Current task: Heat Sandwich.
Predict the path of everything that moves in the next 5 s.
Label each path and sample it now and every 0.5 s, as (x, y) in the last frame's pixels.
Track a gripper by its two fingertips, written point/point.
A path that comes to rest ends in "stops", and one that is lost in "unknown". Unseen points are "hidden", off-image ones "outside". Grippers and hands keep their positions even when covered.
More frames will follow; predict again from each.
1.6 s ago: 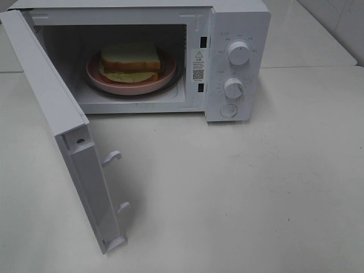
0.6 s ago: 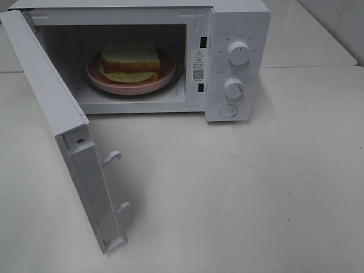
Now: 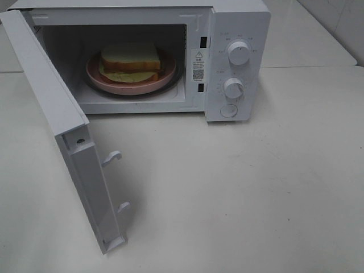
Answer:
white microwave door: (64, 126) (64, 126) (64, 126) (64, 126) (64, 126) (76, 117) (104, 93) (114, 69) (114, 71) (114, 67) (114, 67)
left gripper: outside outside outside outside outside (23, 82)/(26, 87) (69, 77)/(73, 81) (113, 68)/(117, 72) (144, 50)/(148, 53) (172, 43)/(176, 46) (184, 43)/(188, 46)

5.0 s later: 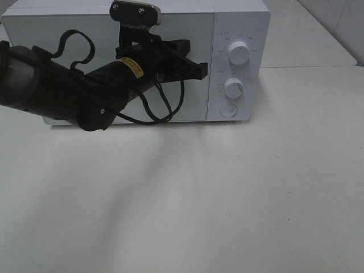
left gripper: (184, 43)/(188, 46) (154, 75)/(156, 79) (124, 107)/(124, 112) (94, 138)/(92, 146) (17, 140)/(16, 146) outside outside outside outside outside outside

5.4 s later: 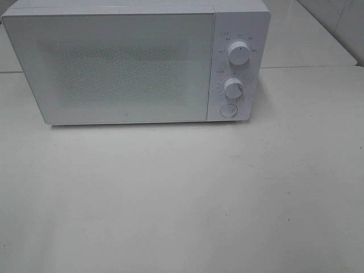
right gripper: outside outside outside outside (337, 56)/(340, 45) (313, 54)/(320, 45) (285, 68)/(300, 63) (257, 81)/(280, 81) (231, 84)/(260, 84) (218, 84)/(249, 85) (217, 87)/(247, 88)

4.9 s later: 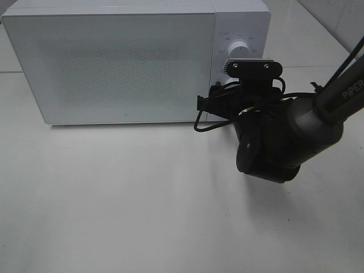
right gripper: (216, 87)/(248, 88) (222, 87)/(243, 88) (224, 87)/(242, 88) (224, 86)/(242, 89) (226, 82)/(241, 93) (231, 79)/(237, 96) (234, 78)/(233, 97) (234, 78)/(233, 98) (235, 78)/(232, 98) (237, 76)/(231, 105) (240, 79)/(238, 111)

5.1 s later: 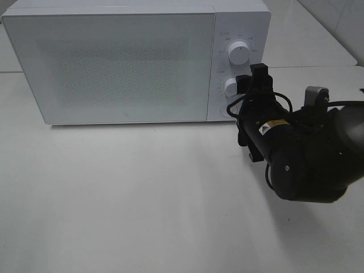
right gripper: (241, 80)/(239, 113) (237, 101)/(250, 123) (257, 121)/(267, 124) (296, 147)/(297, 131) outside outside outside outside outside outside outside

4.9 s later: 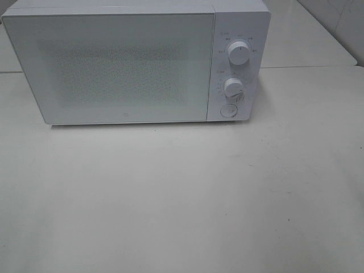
right gripper: outside (348, 72)/(352, 61) (308, 94)/(312, 87) (267, 116)/(271, 113) (249, 127)/(253, 124) (251, 124)/(255, 124) (262, 120)/(264, 125) (263, 129)/(265, 134) (256, 130)/(257, 136) (244, 127)/(245, 132) (232, 124)/(233, 128)

